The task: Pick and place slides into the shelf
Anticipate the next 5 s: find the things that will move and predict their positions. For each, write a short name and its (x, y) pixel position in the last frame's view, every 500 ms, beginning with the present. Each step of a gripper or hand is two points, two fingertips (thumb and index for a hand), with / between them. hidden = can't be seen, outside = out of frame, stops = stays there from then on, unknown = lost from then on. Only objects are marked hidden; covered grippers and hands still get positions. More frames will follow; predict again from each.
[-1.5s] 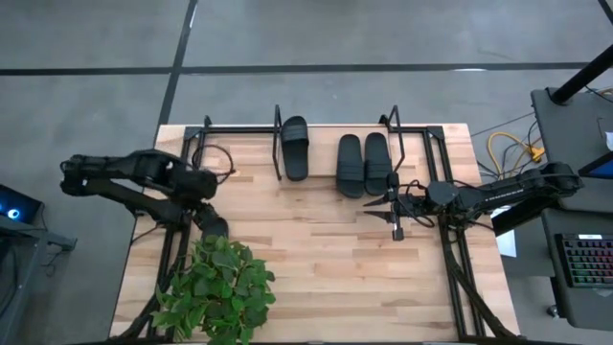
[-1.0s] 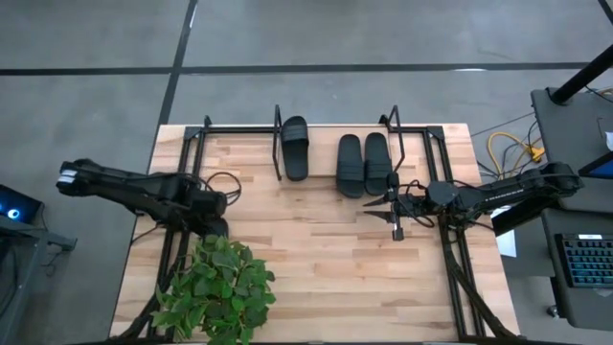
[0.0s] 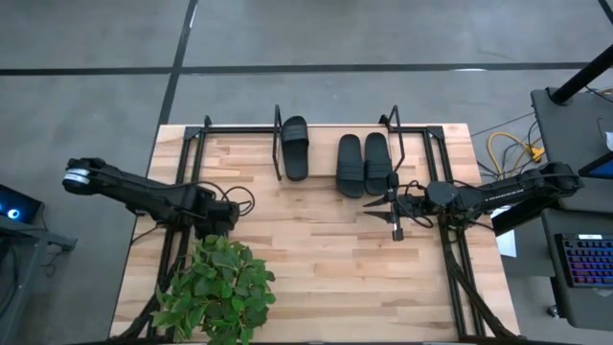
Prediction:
black slide sandal: (207, 217) (207, 217) (207, 217) (216, 204) (230, 184) (249, 174) (270, 166) (287, 160) (291, 156) (310, 148) (335, 147)
robot's left gripper: (212, 252)/(216, 261) (209, 261)/(214, 268) (212, 266)/(212, 267) (215, 248)/(215, 248) (235, 204)/(235, 204) (263, 182)/(263, 182) (284, 173)/(284, 173) (294, 179)/(294, 179) (293, 180)/(294, 180) (291, 171)/(293, 184) (284, 153)/(288, 162)
robot's right gripper: (363, 211)/(363, 207) (363, 211)/(363, 207) (363, 212)/(363, 207) (363, 211)/(363, 207) (363, 211)/(363, 207) (366, 205)/(366, 200) (348, 193)/(351, 175) (323, 185)/(327, 166) (324, 172)/(325, 170) (355, 149)/(356, 147) (381, 149)/(382, 147)

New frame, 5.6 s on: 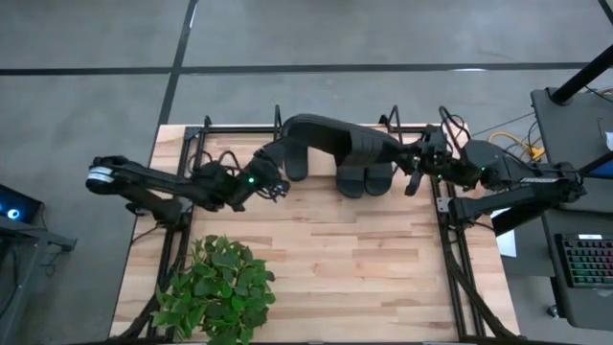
black slide sandal: (342, 141) (340, 146) (338, 145) (337, 147) (336, 147) (336, 147) (337, 151) (335, 155) (336, 158) (338, 167) (340, 176)
robot's left gripper: (293, 137)/(292, 136) (297, 132)/(295, 130) (296, 128)/(296, 128) (295, 128)/(296, 129) (292, 127)/(293, 128) (299, 135)/(299, 136) (299, 142)/(299, 144) (301, 145)/(301, 147) (303, 146)/(303, 148) (297, 141)/(301, 151) (294, 164)/(297, 179)
robot's right gripper: (383, 150)/(384, 148) (377, 154)/(377, 152) (375, 156)/(375, 154) (375, 162)/(378, 151) (385, 149)/(389, 135) (380, 152)/(384, 138) (363, 166)/(363, 157) (357, 168)/(356, 161) (352, 161)/(351, 158) (365, 157)/(365, 157) (375, 174)/(375, 174)

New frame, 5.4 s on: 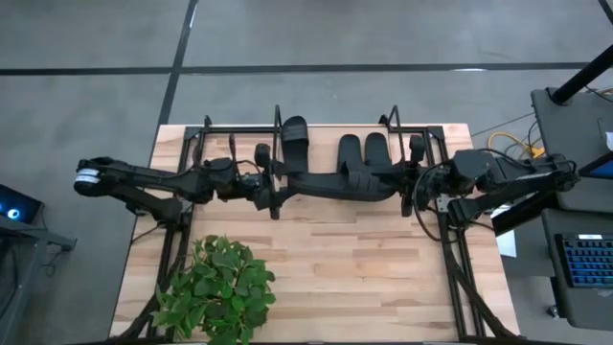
black slide sandal: (342, 183) (342, 181) (328, 128) (342, 114) (349, 111) (351, 109) (351, 109) (354, 108) (352, 114) (342, 126) (331, 137)
robot's left gripper: (304, 172)/(306, 187) (308, 178)/(308, 183) (298, 144)/(299, 148) (316, 134)/(316, 136) (325, 130)/(325, 132) (325, 130)/(325, 132) (326, 130)/(326, 132) (322, 128)/(325, 135) (309, 141)/(315, 154) (272, 147)/(275, 164) (254, 149)/(255, 165)
robot's right gripper: (372, 175)/(372, 175) (373, 172)/(373, 171) (380, 147)/(384, 137) (362, 137)/(370, 122) (366, 118)/(372, 105) (362, 104)/(366, 92) (363, 95)/(363, 93) (366, 91)/(366, 91) (363, 93)/(363, 93) (349, 112)/(349, 112) (333, 126)/(333, 126)

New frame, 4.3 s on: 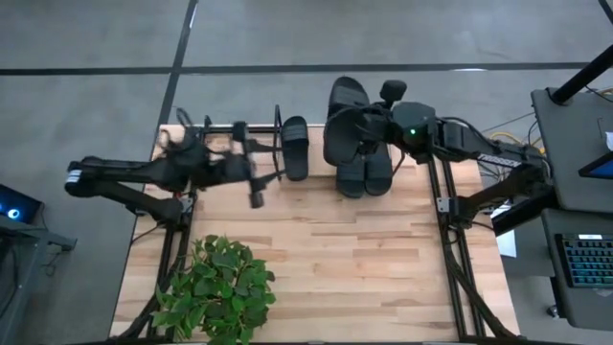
black slide sandal: (346, 122) (335, 133) (326, 142) stops
human hand: outside outside outside outside (363, 342)/(363, 329) (362, 342)/(362, 328) (362, 342)/(363, 327) (361, 343)/(364, 327) (358, 343)/(363, 329) (347, 343)/(351, 332) (343, 342)/(347, 327)
robot's left gripper: (289, 149)/(293, 166) (258, 148)/(260, 164) (255, 152)/(256, 168) (254, 152)/(256, 168) (256, 154)/(258, 170) stops
robot's right gripper: (356, 103)/(356, 103) (338, 125)/(338, 125) (328, 127)/(328, 127) (327, 126)/(327, 126) (324, 127)/(324, 127) (324, 129)/(324, 129) (324, 131)/(324, 129) (326, 132)/(325, 128) (326, 134)/(325, 127) (320, 141)/(318, 133) (319, 136)/(317, 129)

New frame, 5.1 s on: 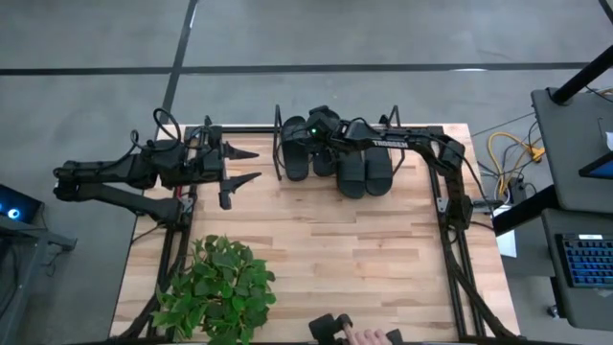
robot's left gripper: (259, 156)/(261, 171) (257, 156)/(259, 172) (257, 156)/(259, 172) (257, 156)/(259, 172) (256, 154)/(259, 169) (256, 151)/(259, 167) (257, 151)/(260, 167) (257, 149)/(261, 164) (259, 150)/(263, 165) (278, 188)/(278, 192) (268, 202)/(268, 202)
robot's right gripper: (318, 136)/(316, 129) (318, 130)/(318, 130) (317, 131)/(317, 131) (321, 137)/(320, 130) (319, 140)/(320, 131) (353, 189)/(352, 181) (356, 197)/(356, 196) (381, 199)/(381, 199) (389, 205)/(389, 205) stops

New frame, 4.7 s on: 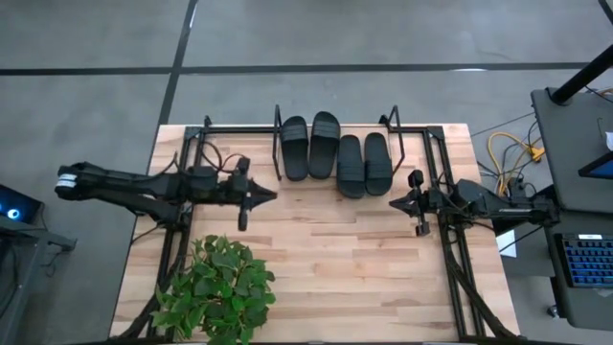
robot's left gripper: (278, 195)/(278, 196) (262, 204)/(262, 204) (251, 203)/(251, 203) (245, 205)/(245, 205) (245, 207)/(245, 207) stops

